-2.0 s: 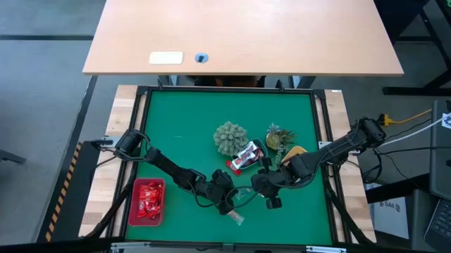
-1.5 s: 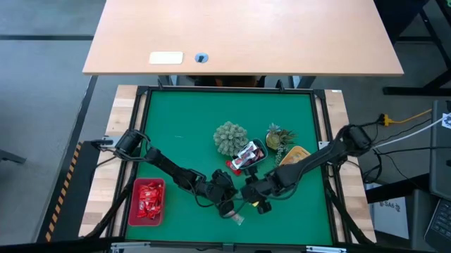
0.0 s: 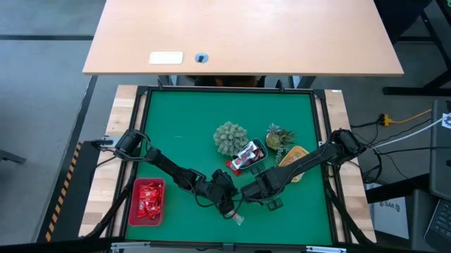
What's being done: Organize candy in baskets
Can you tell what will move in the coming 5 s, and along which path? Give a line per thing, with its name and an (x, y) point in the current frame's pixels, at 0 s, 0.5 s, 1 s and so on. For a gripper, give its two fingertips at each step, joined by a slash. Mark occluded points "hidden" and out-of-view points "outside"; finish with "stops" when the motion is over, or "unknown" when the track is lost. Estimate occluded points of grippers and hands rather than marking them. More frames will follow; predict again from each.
clear-wrapped pink candy: (235, 216) (235, 216) (235, 216) (235, 216) (235, 216) (235, 216) (234, 214) (239, 212) (247, 207) (251, 200) (255, 193)
robot's left gripper: (238, 191)/(239, 193) (238, 191)/(239, 194) (239, 196)/(240, 199) (239, 207)/(239, 210) (236, 213)/(235, 221) (236, 210)/(232, 220) (234, 206)/(231, 215) (234, 208)/(233, 212) (245, 198)/(244, 202) (250, 190)/(250, 193) (251, 190)/(251, 193)
robot's right gripper: (262, 189)/(262, 188) (283, 169)/(283, 168) (298, 166)/(297, 165) (297, 166)/(296, 163) (299, 169)/(295, 160) (300, 172)/(297, 162) (301, 173)/(300, 162) (275, 188)/(274, 176) (252, 200)/(250, 188) (251, 199)/(251, 187) (256, 199)/(256, 188)

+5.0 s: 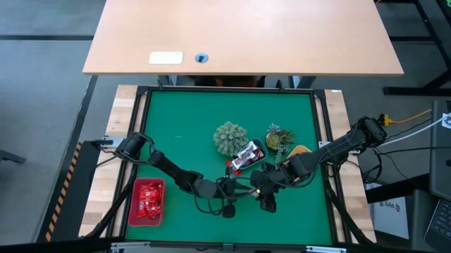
red-wrapped candy: (233, 167) (233, 167) (233, 167) (233, 167) (233, 167) (233, 167) (233, 167) (233, 167) (233, 167) (233, 171) (229, 187)
robot's left gripper: (251, 190)/(251, 193) (251, 190)/(251, 193) (251, 189)/(251, 193) (252, 183)/(252, 193) (251, 183)/(252, 192) (245, 178)/(247, 186) (237, 173)/(239, 182) (233, 165)/(234, 174) (233, 163)/(233, 171) (231, 167)/(230, 174) (230, 182)/(230, 185)
robot's right gripper: (256, 199)/(256, 188) (256, 199)/(257, 193) (258, 198)/(258, 197) (281, 183)/(281, 183) (295, 167)/(295, 166) (295, 169)/(296, 164) (295, 171)/(296, 162) stops

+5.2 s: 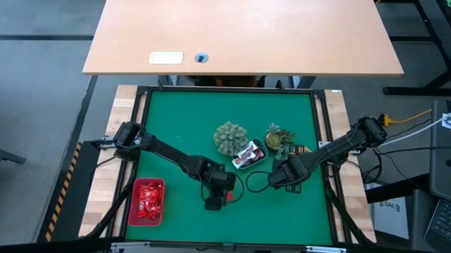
red-wrapped candy: (228, 194) hidden hidden hidden hidden hidden (148, 185) stops
robot's left gripper: (224, 192)/(224, 195) (186, 197)/(185, 201) (163, 203)/(163, 207) (141, 189)/(142, 193) (135, 189)/(137, 192) (138, 186)/(143, 193) (178, 177)/(182, 186) (210, 153)/(210, 162) (209, 127)/(210, 135) (192, 128)/(192, 129) (185, 131)/(185, 131)
robot's right gripper: (292, 172)/(293, 164) (292, 172)/(292, 164) (292, 172)/(292, 164) (292, 172)/(292, 164) (292, 172)/(292, 164) (295, 171)/(294, 162) (301, 166)/(301, 157) (299, 149)/(298, 139) (297, 150)/(295, 139) (298, 143)/(297, 141) (292, 135)/(292, 134)

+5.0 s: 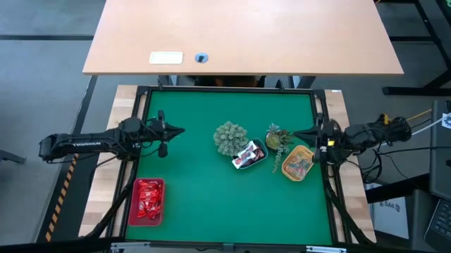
robot's left gripper: (185, 131)/(185, 131) (182, 132)/(182, 132) (181, 132)/(181, 132) (182, 136)/(182, 136) (182, 134)/(182, 135) (179, 137)/(179, 137) stops
robot's right gripper: (292, 135)/(292, 134) (287, 139)/(287, 139) stops

